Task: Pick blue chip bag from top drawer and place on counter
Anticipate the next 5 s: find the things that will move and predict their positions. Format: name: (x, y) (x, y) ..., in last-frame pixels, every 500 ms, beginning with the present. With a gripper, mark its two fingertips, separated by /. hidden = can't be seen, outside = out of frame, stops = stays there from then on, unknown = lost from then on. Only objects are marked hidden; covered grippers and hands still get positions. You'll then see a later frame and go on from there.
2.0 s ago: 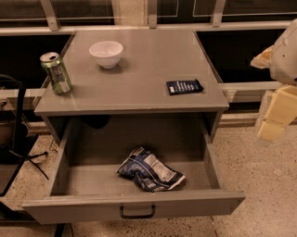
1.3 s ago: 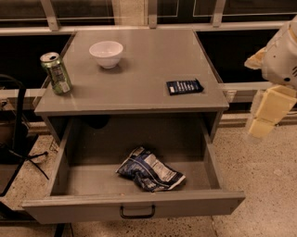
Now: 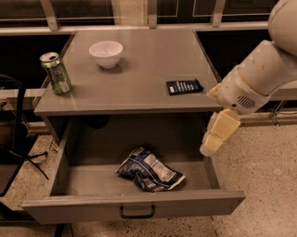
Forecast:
robot gripper: (205, 153)/(207, 94) (203, 154)/(207, 98) (198, 158)/(207, 109) (187, 167)/(202, 123) (174, 172)/(194, 129) (162, 175)/(185, 132) (156, 174)/(181, 130) (156, 174)/(181, 131) (155, 175)/(181, 132) (147, 175)/(170, 136) (139, 176)/(160, 140)

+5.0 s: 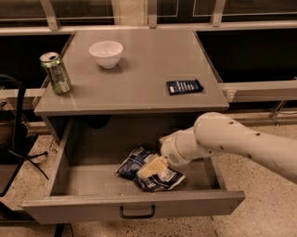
blue chip bag: (150, 170) (150, 170) (150, 170) (150, 170) (149, 169) (149, 168) (148, 167) (148, 167) (148, 165) (150, 159) (154, 150)
robot gripper: (139, 176)/(160, 140) (134, 180)/(154, 143) (131, 181)/(150, 146) (131, 181)/(148, 148) (131, 179)/(146, 151) (132, 177)/(144, 155) (134, 173)/(141, 161) (134, 172)/(140, 161) (135, 169)/(141, 159) (137, 162)/(142, 151) (140, 155)/(146, 142)

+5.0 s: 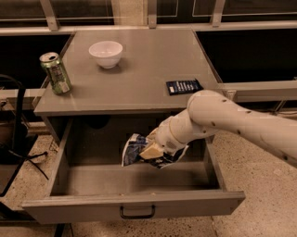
blue chip bag: (154, 150) (160, 133) (162, 119) (158, 99) (153, 77) (147, 74) (141, 75) (135, 76) (128, 76) (126, 79) (123, 81)
robot gripper: (140, 155)/(146, 142) (146, 138)/(151, 123) (147, 124)/(152, 109) (143, 104)/(148, 89) (137, 82)/(142, 66) (132, 79)/(137, 64) (127, 80)/(132, 65) (122, 82)/(127, 67) (115, 81)/(120, 67) (113, 83)/(118, 69) (111, 86)/(116, 72)

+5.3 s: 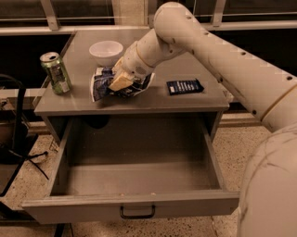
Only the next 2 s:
robot gripper: (110, 87)/(114, 74) (111, 91)/(115, 77) (111, 92)/(116, 78) (113, 97)/(117, 73) (116, 109)/(118, 62)

